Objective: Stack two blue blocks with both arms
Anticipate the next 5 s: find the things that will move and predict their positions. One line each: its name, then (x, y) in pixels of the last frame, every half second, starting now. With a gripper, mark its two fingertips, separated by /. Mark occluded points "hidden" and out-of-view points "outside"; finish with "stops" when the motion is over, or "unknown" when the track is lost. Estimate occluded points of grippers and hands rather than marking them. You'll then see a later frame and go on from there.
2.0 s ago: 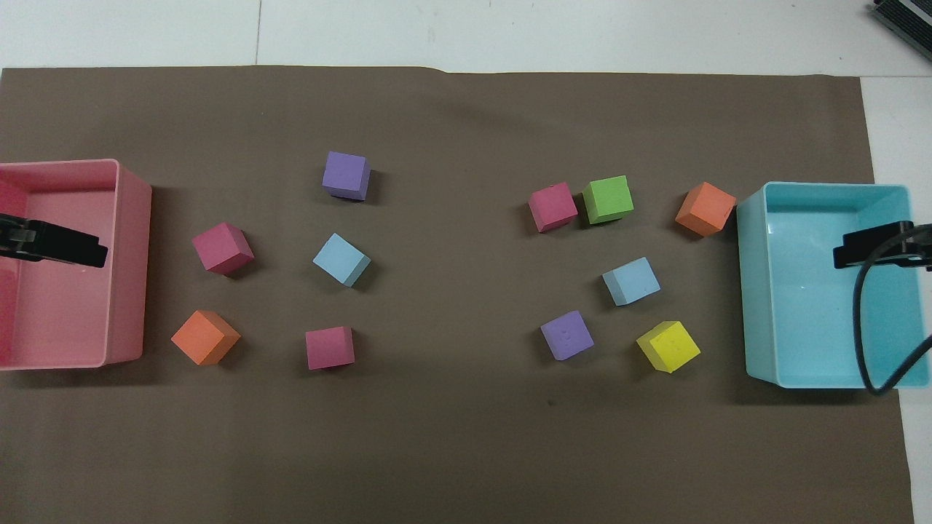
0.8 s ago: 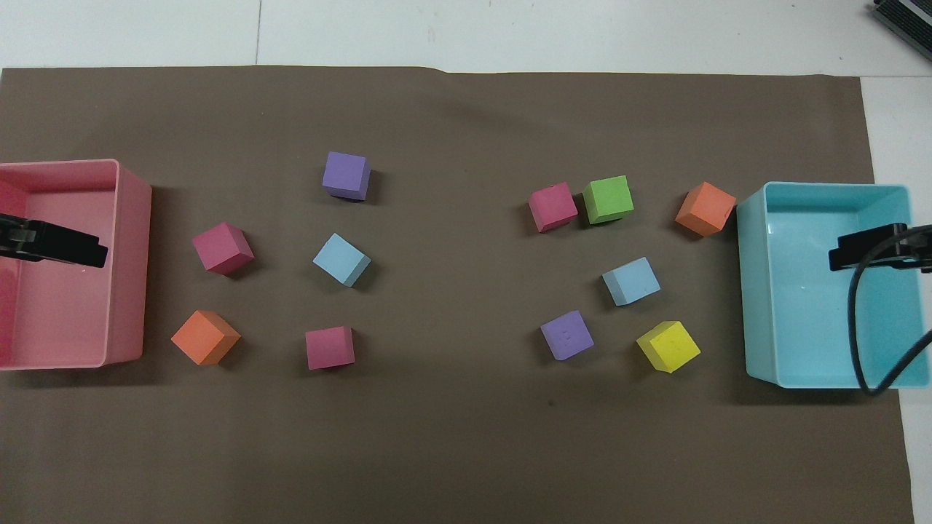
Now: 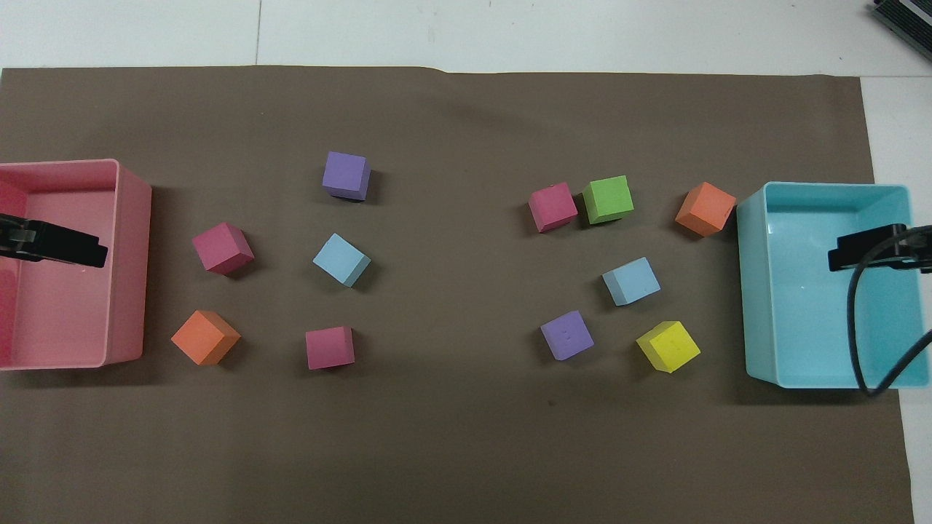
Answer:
robot's right gripper: (920, 263)/(836, 261) (919, 263)/(835, 261) (919, 263)/(834, 261) (919, 263)/(834, 261) (919, 263)/(834, 261) (924, 264)/(840, 261) (838, 256)/(760, 262) (791, 254)/(720, 260) (758, 252)/(693, 267) (697, 250)/(647, 278) (671, 264)/(631, 296)

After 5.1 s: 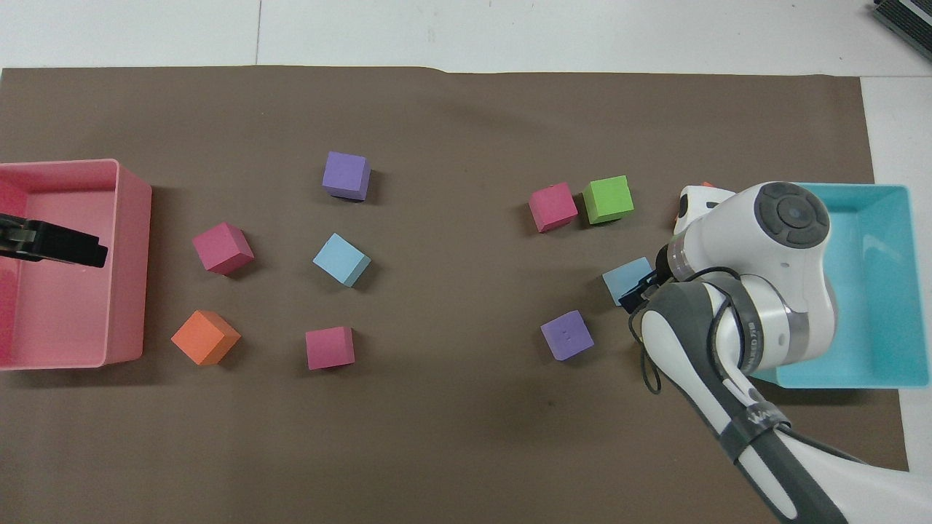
light blue block: (631, 281) (631, 281) (631, 281) (629, 281) (627, 277) (632, 259) (599, 243) hidden hidden hidden hidden
robot's left gripper: (93, 252)/(7, 241) (93, 252)/(7, 241) (93, 252)/(7, 241) (93, 252)/(7, 241) (93, 252)/(7, 241) (93, 252)/(7, 241) (93, 252)/(7, 241) (93, 252)/(7, 241) (93, 252)/(7, 241) (93, 252)/(7, 241) (72, 251)/outside
robot's right gripper: (668, 266)/(628, 298) (655, 277)/(617, 306) (645, 281)/(608, 309) (639, 286)/(614, 304) (641, 271)/(615, 287) (650, 254)/(620, 265) (577, 253)/(547, 264) (495, 267)/(465, 276) (460, 281)/(430, 289) stops

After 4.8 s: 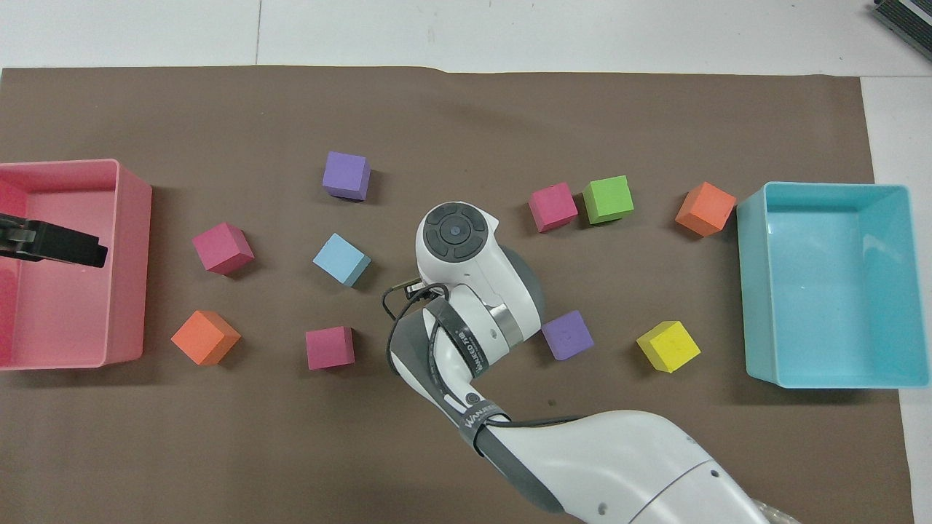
robot's left gripper: (92, 252)/(7, 241) (76, 252)/outside (123, 246)/(38, 230) (169, 243)/(87, 221) (228, 237)/(157, 214) (258, 249)/(194, 228) (288, 241)/(227, 220) (326, 242)/(272, 221) (345, 263)/(299, 232) (361, 283)/(319, 252) (359, 283)/(317, 253)
robot's right gripper: (461, 283)/(432, 292) (469, 279)/(423, 293) (472, 259)/(420, 273) (476, 248)/(422, 252) (482, 238)/(436, 232) (477, 252)/(458, 249) (474, 273)/(474, 273) stops

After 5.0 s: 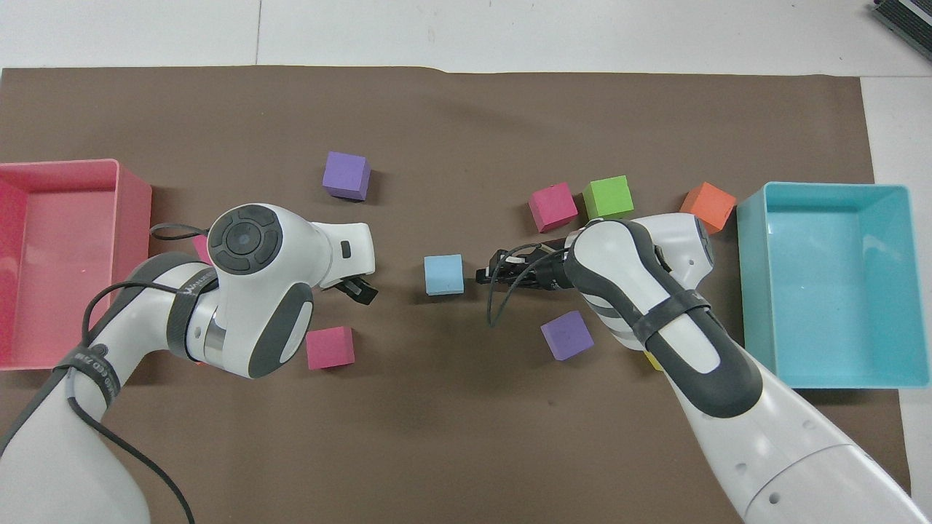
light blue block: hidden hidden hidden hidden hidden (349, 243) (379, 244) (397, 245) (424, 257) (437, 265) (441, 271)
robot's left gripper: (359, 283)/(317, 253) (356, 278)/(313, 249) (358, 275)/(317, 247) (351, 270)/(324, 251) (351, 265)/(323, 247) (355, 246)/(321, 236) (397, 248)/(361, 242) (417, 247)/(380, 242) (440, 260)/(404, 258) (450, 264)/(414, 263) (457, 269)/(422, 269)

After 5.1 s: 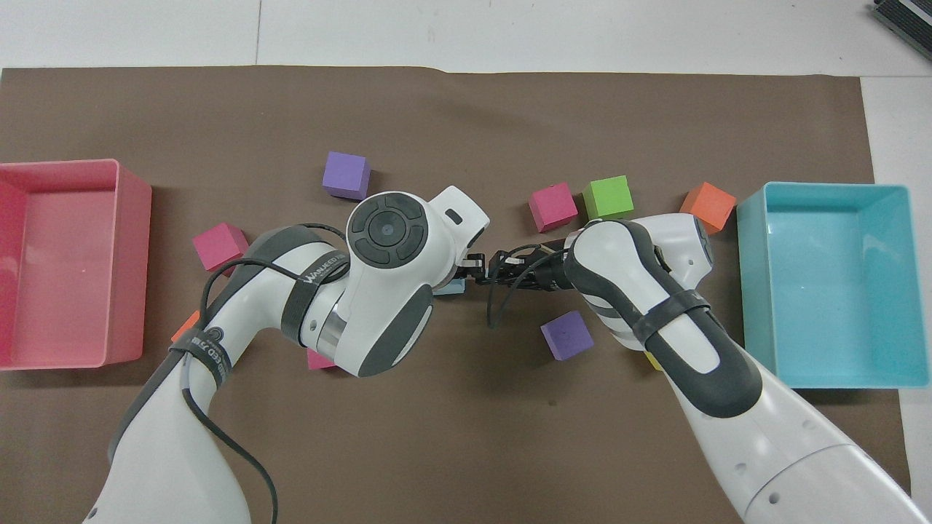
robot's left gripper: (457, 268)/(421, 269) (456, 269)/(421, 271) (455, 269)/(420, 273) (455, 269)/(420, 273) (455, 269)/(419, 273) (464, 267)/(409, 274) (468, 255)/(412, 262) (413, 243)/(349, 248) (285, 249)/(213, 246) (178, 260)/(98, 251) (144, 262)/(54, 251)
robot's right gripper: (476, 279)/(476, 279) (476, 279)/(476, 279) (476, 279)/(476, 279) (476, 279)/(476, 279) (476, 279)/(476, 279) (476, 279)/(476, 279) (476, 279)/(476, 279) (480, 273)/(480, 273) (519, 270)/(512, 270) (625, 247)/(581, 258) (713, 226)/(655, 240)

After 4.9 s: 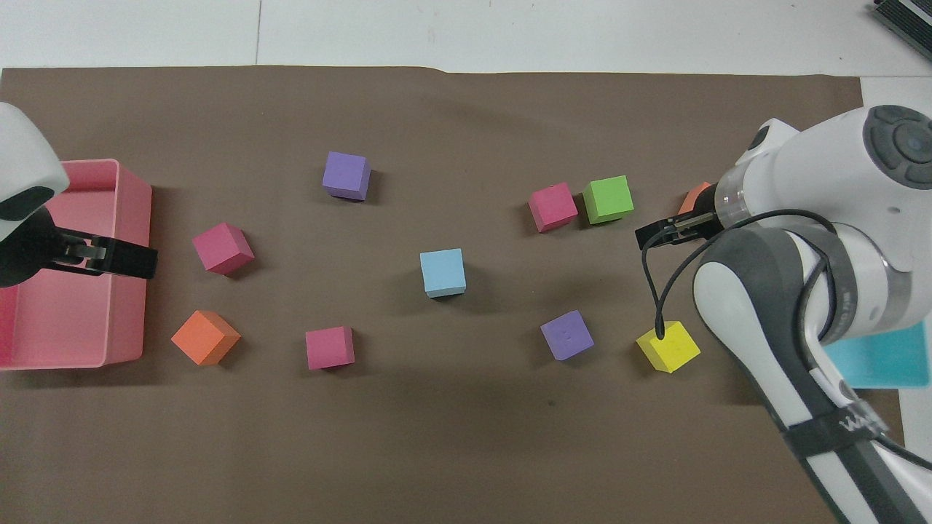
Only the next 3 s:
robot's left gripper: (143, 262)/(53, 251) (130, 248)/(41, 241) (160, 241)/(74, 238) (168, 257)/(82, 253) stops
robot's right gripper: (703, 226)/(646, 240) (797, 224)/(728, 234) (875, 243)/(794, 248) (915, 256)/(831, 258) (917, 258)/(832, 264) stops

